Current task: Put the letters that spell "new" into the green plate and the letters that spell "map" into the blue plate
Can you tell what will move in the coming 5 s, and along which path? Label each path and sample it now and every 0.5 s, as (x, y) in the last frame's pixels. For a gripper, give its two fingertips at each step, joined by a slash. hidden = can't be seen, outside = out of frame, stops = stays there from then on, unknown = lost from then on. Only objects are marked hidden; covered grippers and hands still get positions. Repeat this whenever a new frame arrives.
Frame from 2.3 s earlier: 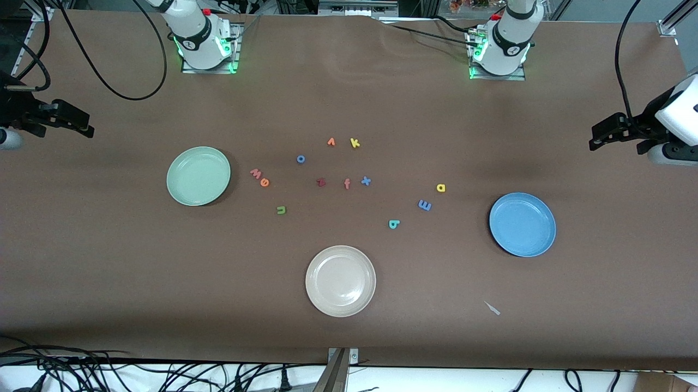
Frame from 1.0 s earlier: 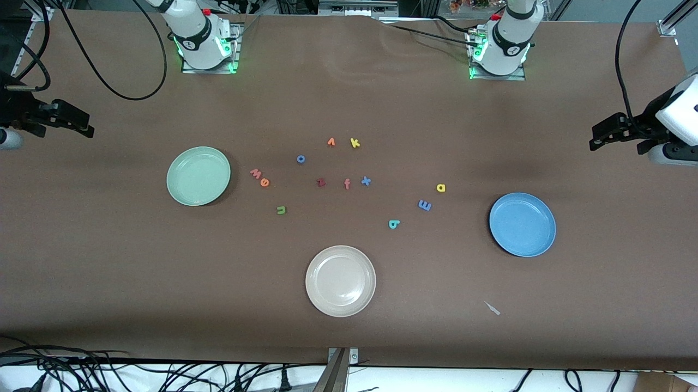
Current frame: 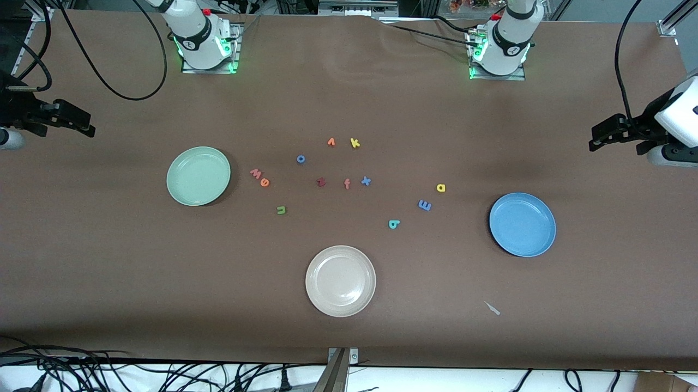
robot's left gripper: (592, 146)/(636, 150) (590, 147)/(634, 151) (580, 153)/(622, 156) (517, 174)/(554, 182) (470, 179)/(503, 188) (451, 182)/(481, 190) (430, 184)/(457, 193) (430, 185)/(456, 193) (432, 185)/(452, 191) (435, 186)/(449, 190) (437, 187)/(446, 190)
robot's right gripper: (48, 133)/(92, 133) (107, 142)/(147, 137) (192, 169)/(222, 150) (216, 186)/(238, 163) (233, 180)/(253, 159) (252, 180)/(264, 165) (256, 179)/(264, 170) (257, 176)/(262, 170) (232, 172)/(238, 166) (203, 174)/(208, 167) (196, 175)/(206, 159)

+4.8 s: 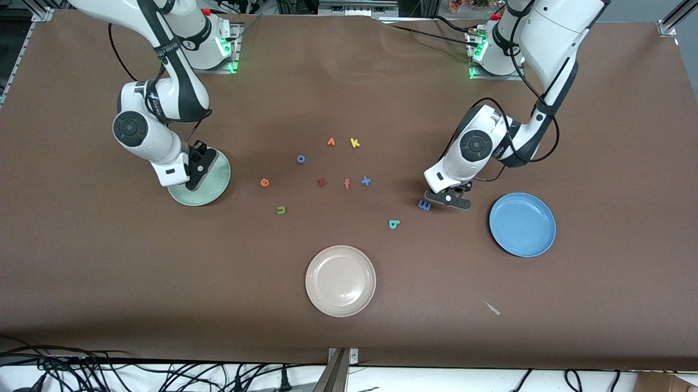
robot's left gripper: (436, 187)/(447, 190) (440, 185)/(448, 188) (456, 191)/(466, 193) (508, 205)/(517, 209) (512, 211)/(534, 219) (473, 208)/(504, 210) (437, 200)/(466, 195) (422, 208)/(446, 194) (414, 215)/(433, 196) stops
robot's right gripper: (199, 174)/(204, 166) (190, 176)/(205, 153) (191, 171)/(206, 146) (223, 171)/(243, 149) (249, 189)/(263, 174) (254, 192)/(266, 180) (258, 190)/(270, 178) (262, 188)/(267, 182) (235, 189)/(240, 182) (204, 179)/(209, 171) (179, 175)/(183, 167)

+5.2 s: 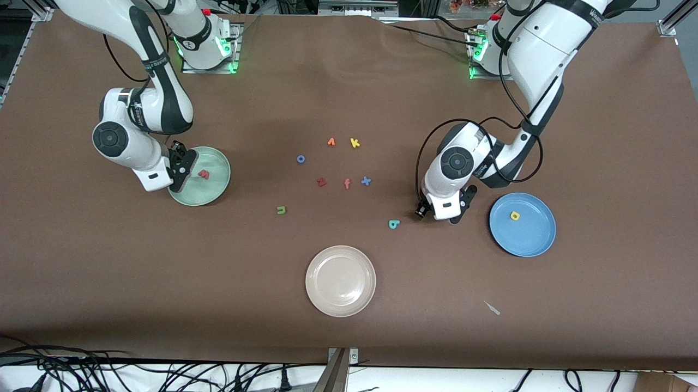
robot's left gripper: (418, 213)/(430, 195) (419, 210)/(428, 195) (420, 208)/(425, 199) (420, 207)/(424, 201) (426, 205)/(431, 200) (465, 205)/(473, 202) (519, 211)/(528, 211) (516, 212)/(540, 217) (474, 206)/(503, 216) (426, 200)/(456, 207) (392, 208)/(421, 210)
robot's right gripper: (177, 177)/(184, 164) (202, 182)/(216, 157) (232, 176)/(255, 157) (233, 179)/(263, 171) (250, 200)/(280, 195) (266, 205)/(288, 201) (272, 210)/(292, 207) (278, 213)/(286, 211) (261, 203)/(269, 203) (205, 188)/(214, 189) (196, 184)/(218, 187)

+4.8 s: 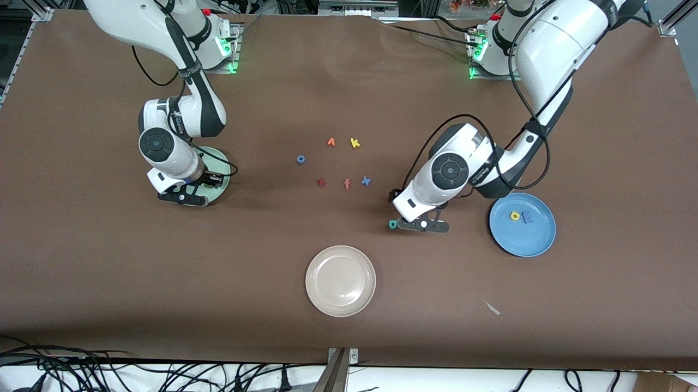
robot's left gripper: (398, 202)/(428, 206) (386, 216)/(414, 214) (384, 220)/(410, 218) (384, 223)/(406, 221) (386, 222)/(402, 221) (388, 222)/(398, 221) (389, 224)/(399, 223) (405, 228)/(416, 227) (451, 229)/(463, 229) (492, 221)/(504, 223) (513, 220)/(529, 224)
robot's right gripper: (200, 183)/(215, 186) (178, 182)/(209, 186) (142, 177)/(178, 181) (104, 162)/(146, 163) (54, 153)/(95, 155) (48, 146)/(91, 147) (54, 131)/(96, 133) stops

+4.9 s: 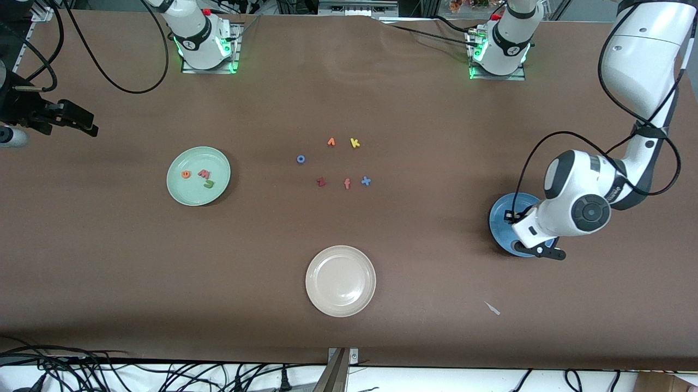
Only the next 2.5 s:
robot's left gripper: (510, 220)/(523, 223) (511, 219)/(541, 227) (530, 213)/(562, 219) (555, 207)/(590, 211) (576, 177)/(615, 178) (580, 143)/(625, 146)

